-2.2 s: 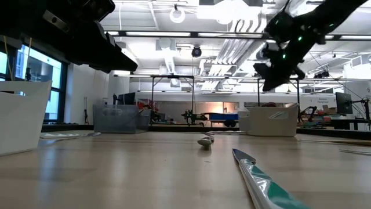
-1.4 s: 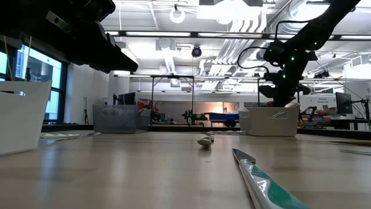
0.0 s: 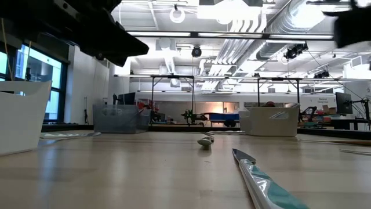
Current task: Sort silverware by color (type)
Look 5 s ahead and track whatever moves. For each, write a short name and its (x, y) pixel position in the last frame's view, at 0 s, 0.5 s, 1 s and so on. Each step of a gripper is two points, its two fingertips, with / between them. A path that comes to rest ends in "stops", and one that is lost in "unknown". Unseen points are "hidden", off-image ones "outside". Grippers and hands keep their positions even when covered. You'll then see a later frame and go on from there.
wooden spoon: (364, 153) (364, 153) (363, 152) (360, 144) (337, 100) (237, 67) (222, 52) (221, 48) (219, 43) (206, 54) (184, 55)
robot's left gripper: (147, 50)/(147, 50) (149, 52)/(149, 52) (149, 52)/(149, 52) (149, 53)/(149, 53) (151, 51)/(151, 51) (186, 33)/(184, 40) (202, 30)/(201, 43) (203, 35)/(201, 48) (205, 40)/(203, 47) (200, 51)/(200, 53) (180, 56)/(180, 57)
robot's right gripper: outside outside outside outside outside (228, 62)/(228, 62) (212, 47)/(212, 47) (211, 43)/(211, 43) (209, 41)/(209, 41) (208, 28)/(209, 34) (236, 17)/(237, 29)

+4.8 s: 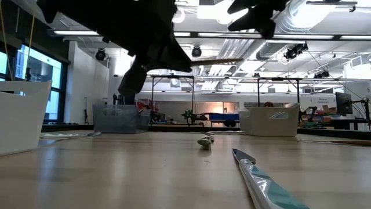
wooden spoon: (196, 63) (167, 44) (153, 39) (151, 39) (153, 39) (167, 53) (163, 58) (152, 58) (141, 70) (129, 85) (125, 98)
robot's left gripper: (192, 66)/(192, 67) (163, 43)/(163, 43) (156, 37)/(156, 37) (153, 48)/(153, 48) (154, 47)/(154, 48) (158, 35)/(158, 37) (157, 40)/(157, 40) (159, 37)/(159, 37) (149, 56)/(149, 57) (136, 79)/(136, 80) (131, 92)/(131, 92)
robot's right gripper: (229, 14)/(230, 28) (223, 23)/(224, 30) (169, 11)/(174, 11) (164, 7)/(165, 7) (165, 8)/(165, 8) (163, 16)/(163, 16) (146, 12)/(146, 12) (146, 11)/(146, 11) (154, 18)/(155, 17) (171, 17)/(171, 17) (171, 18)/(171, 18)

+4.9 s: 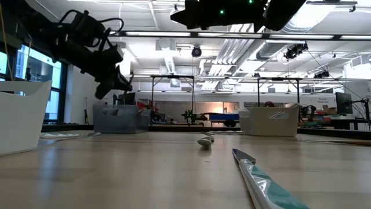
wooden spoon: (125, 95) (123, 106) (120, 112) stops
gray plastic knife: (227, 132) (227, 132) (227, 132) (227, 132) (227, 132) (227, 132) (227, 132) (227, 132) (227, 132) (225, 130) (219, 117)
robot's left gripper: (132, 88)/(132, 88) (132, 96)/(132, 99) (134, 92)/(133, 97) (134, 73)/(135, 77) (141, 55)/(141, 55) (138, 46)/(138, 46) stops
robot's right gripper: (171, 18)/(171, 18) (171, 18)/(171, 18) (171, 19)/(171, 19) (171, 19)/(171, 19) (175, 35)/(175, 35) (198, 68)/(198, 68) (212, 95)/(215, 94) (220, 128)/(222, 127) (222, 136)/(224, 135) (221, 135)/(221, 135) (216, 117)/(216, 117)

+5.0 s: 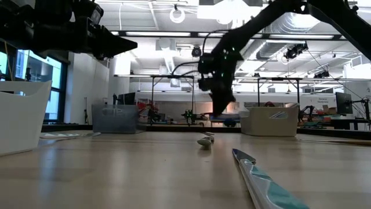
gray plastic knife: (219, 117) (231, 83) (292, 91) (282, 102) (283, 111) stops
robot's left gripper: (137, 46)/(137, 46) (137, 49)/(137, 49) (137, 48)/(137, 48) (137, 48)/(137, 48) (137, 49)/(137, 49) (137, 51)/(137, 51) (138, 58)/(138, 58) (153, 87)/(153, 87) (163, 74)/(163, 74) (149, 84)/(149, 84) (144, 92)/(144, 92)
robot's right gripper: (216, 117)/(216, 117) (238, 81)/(238, 81) (291, 92)/(291, 92) (282, 103)/(282, 103) (277, 106)/(280, 107) (260, 90)/(260, 90) (248, 76)/(248, 76) (249, 72)/(249, 72) (239, 90)/(232, 92) (221, 131)/(208, 128) (214, 148)/(204, 146)

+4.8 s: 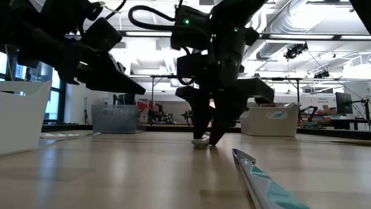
metal knife with pale handle: (202, 140) (198, 131) (193, 122) (188, 104) (181, 56) (176, 31) (176, 30) (174, 30) (131, 25) (79, 5) hidden
robot's left gripper: (144, 92)/(144, 92) (145, 91)/(145, 91) (144, 90)/(143, 90) (131, 60)/(127, 58) (132, 25)/(128, 19) outside outside outside outside outside outside
robot's right gripper: (214, 146)/(200, 143) (209, 149)/(206, 149) (184, 132)/(183, 131) (178, 98)/(177, 98) (173, 28)/(173, 28) (170, 15)/(170, 15) (170, 12)/(170, 12) (170, 13)/(169, 13) (177, 41)/(179, 38) (186, 53)/(186, 53) (196, 66)/(196, 66)

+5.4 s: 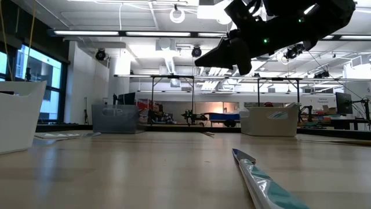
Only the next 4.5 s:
wooden knife: (340, 142) (340, 142) (340, 142) (340, 142) (340, 142) (339, 142) (338, 142) (336, 142) (294, 121) (227, 57)
robot's left gripper: outside outside outside outside (146, 18)/(146, 18) (157, 51)/(157, 51) (158, 58)/(158, 58) (158, 60)/(158, 60) (157, 59)/(157, 59) (164, 27)/(162, 33)
robot's right gripper: (195, 64)/(195, 64) (195, 64)/(195, 64) (195, 64)/(195, 64) (203, 65)/(203, 65) (232, 89)/(232, 89) (294, 111)/(294, 111) (351, 131)/(351, 131) (365, 149)/(364, 148) (298, 128)/(298, 128) (211, 45)/(211, 45)

